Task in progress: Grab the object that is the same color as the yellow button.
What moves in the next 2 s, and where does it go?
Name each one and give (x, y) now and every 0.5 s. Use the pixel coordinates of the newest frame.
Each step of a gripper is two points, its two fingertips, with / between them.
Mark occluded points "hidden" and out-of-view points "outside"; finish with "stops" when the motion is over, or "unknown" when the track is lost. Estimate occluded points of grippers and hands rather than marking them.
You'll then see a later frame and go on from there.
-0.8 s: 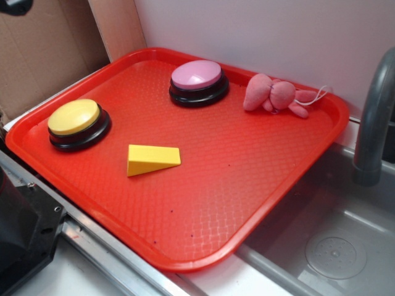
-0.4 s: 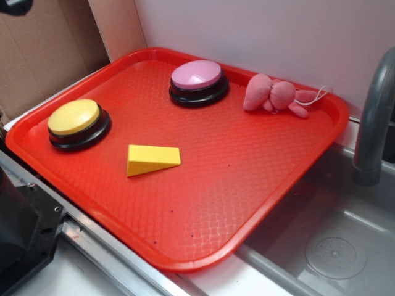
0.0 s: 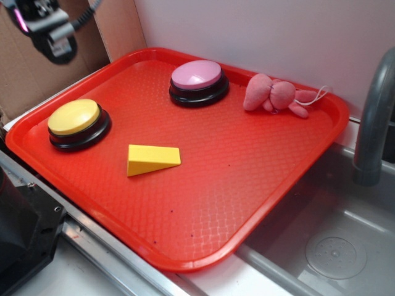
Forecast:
robot's right gripper: (48, 41)/(70, 61) (130, 100)/(135, 133) (154, 136)/(158, 168) (151, 148)/(153, 180) (150, 153)/(152, 177)

